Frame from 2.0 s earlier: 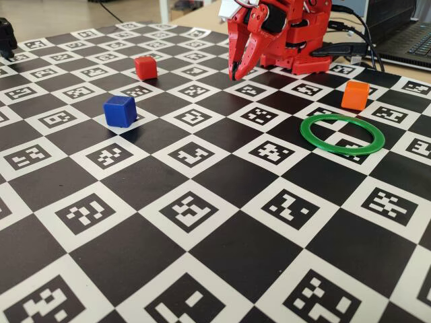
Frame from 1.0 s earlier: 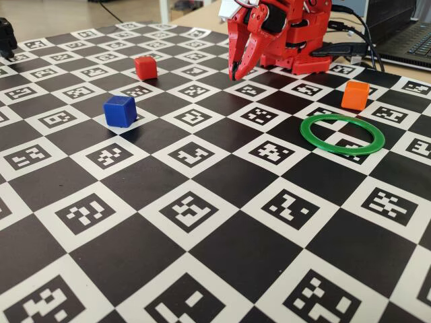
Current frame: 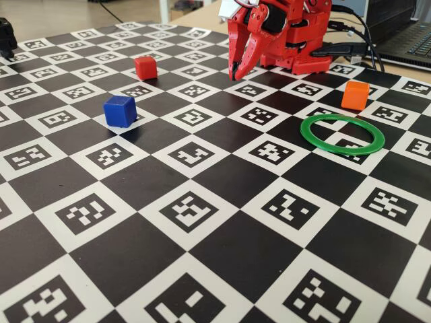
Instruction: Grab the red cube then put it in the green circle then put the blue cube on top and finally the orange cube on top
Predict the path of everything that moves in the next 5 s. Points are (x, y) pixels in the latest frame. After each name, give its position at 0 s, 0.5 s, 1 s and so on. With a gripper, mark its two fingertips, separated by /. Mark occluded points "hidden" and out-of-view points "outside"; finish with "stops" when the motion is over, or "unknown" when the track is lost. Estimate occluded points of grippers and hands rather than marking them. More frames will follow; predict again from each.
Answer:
red robot gripper: (236, 79)/(232, 79) (236, 79)/(232, 79) (236, 79)/(232, 79) (236, 78)/(231, 77) (236, 76)/(231, 75) (236, 75)/(231, 74) outside outside (143, 13)/(180, 14) (120, 20)/(164, 24) (112, 32)/(158, 37)

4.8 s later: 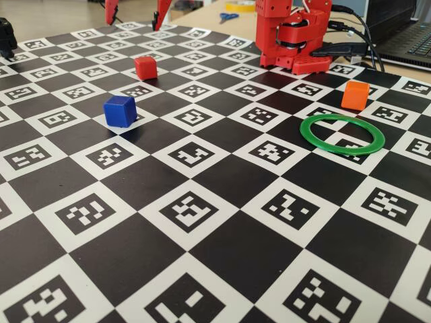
red cube: (145, 68) (145, 68) (145, 68) (145, 68) (149, 68) (154, 67) (157, 64) (164, 46) (193, 22) (256, 16) (310, 36)
red robot gripper: (110, 25)/(156, 30) (116, 43)/(161, 46) (119, 59)/(162, 60) (124, 70)/(165, 69) (134, 77)/(167, 74) (142, 78)/(168, 74) (145, 75)/(171, 71) (151, 59)/(178, 54) (181, 36)/(204, 30) (257, 31)/(258, 26) (309, 52)/(312, 45)

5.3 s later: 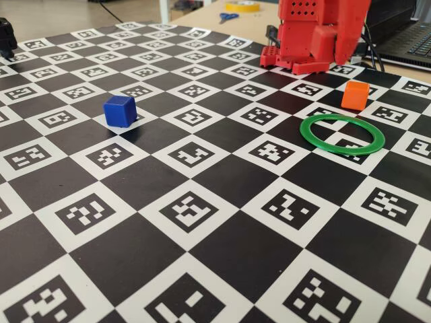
red cube: (343, 48) (342, 67) (341, 86) (340, 104) (339, 113) (344, 120) stops
red robot gripper: (340, 65)/(345, 57) (338, 85)/(344, 76) (336, 105)/(343, 96) (335, 122)/(343, 113) (335, 132)/(343, 121) (340, 139)/(348, 127) (339, 140)/(347, 128) (337, 140)/(345, 128) (332, 142)/(346, 127) (323, 139)/(347, 120) (303, 109)/(334, 91)

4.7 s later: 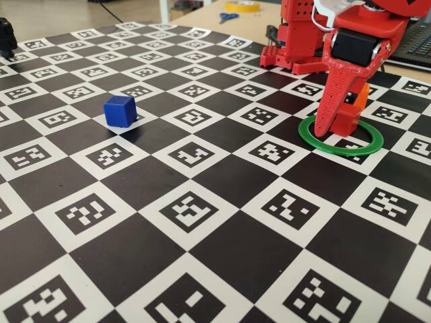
blue cube: (120, 112) (120, 112) (120, 112) (120, 112) (120, 112) (120, 112) (120, 112) (120, 112) (123, 112) (128, 112) (135, 103)
red robot gripper: (319, 137)/(346, 114) (293, 91)/(326, 75) (252, 36)/(297, 31) outside (92, 42)/(162, 52) (79, 68)/(141, 78) (85, 91)/(141, 99) (94, 111)/(145, 117) (104, 119)/(145, 123) (113, 120)/(146, 122) (120, 112)/(153, 113)

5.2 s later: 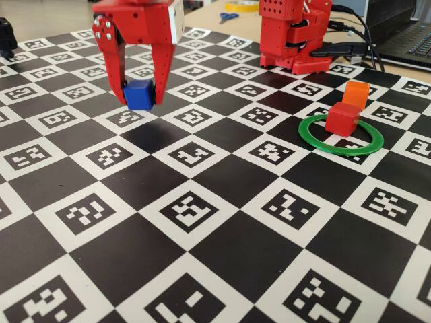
blue cube: (139, 95) (176, 50) (247, 34) (310, 38) (352, 50) (355, 77) (354, 88) (354, 93) (352, 94) stops
red robot gripper: (125, 104)/(158, 104) (160, 63)/(195, 60) (227, 49)/(263, 43) (288, 61)/(317, 48) (333, 67)/(357, 57) (335, 94)/(357, 82) (335, 104)/(356, 91) (334, 110)/(356, 96) (331, 112)/(355, 97) (323, 113)/(355, 96) (315, 114)/(354, 96)

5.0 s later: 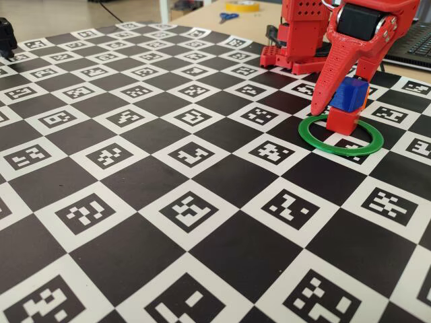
red robot gripper: (315, 114)/(354, 96) (310, 105)/(354, 84) (290, 81)/(335, 70) (240, 41)/(290, 32) (222, 18)/(266, 14) (260, 4)/(290, 8) (340, 15)/(334, 16) (367, 42)/(363, 37) (385, 69)/(374, 61) (373, 92)/(365, 78) (360, 110)/(357, 94)

